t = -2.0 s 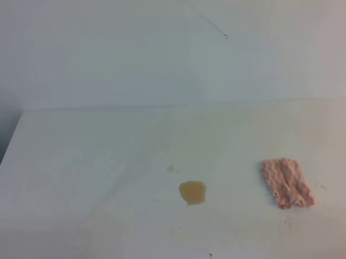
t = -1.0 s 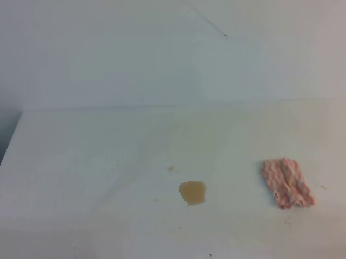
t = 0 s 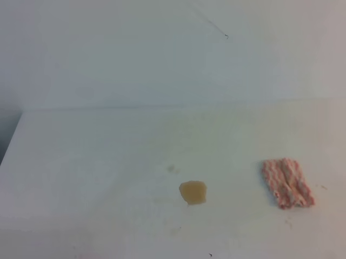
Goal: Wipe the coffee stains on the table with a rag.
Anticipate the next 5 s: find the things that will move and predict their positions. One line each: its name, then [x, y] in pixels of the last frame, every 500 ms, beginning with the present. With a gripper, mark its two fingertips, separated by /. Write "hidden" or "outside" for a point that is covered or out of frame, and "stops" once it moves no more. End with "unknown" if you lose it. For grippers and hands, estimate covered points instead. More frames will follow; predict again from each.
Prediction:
pink and white striped rag: [287, 183] [287, 183] [287, 183] [287, 183] [286, 183] [285, 183] [257, 183] [201, 184] [185, 192] [200, 172] [210, 167]
robot's right gripper: outside outside outside [329, 143]/[330, 143] [294, 163]/[310, 159] [281, 181]/[304, 176] [268, 187]/[268, 187] [191, 178]/[191, 178] [190, 192]/[190, 192] [205, 176]/[205, 176] [220, 162]/[220, 162]

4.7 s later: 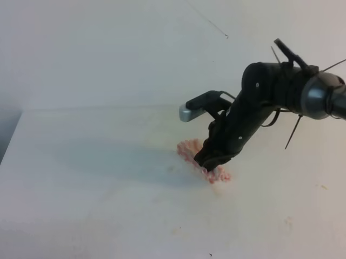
pink and white striped rag: [203, 161] [215, 170] [237, 181] [263, 191] [300, 195] [297, 196] [294, 200] stops
robot's right gripper: [210, 165]/[211, 164] [218, 172]/[218, 172] [213, 185]/[213, 185] [275, 187]/[275, 187] [308, 185]/[317, 185] [299, 176]/[334, 172] [341, 124]/[344, 123] outside outside outside outside

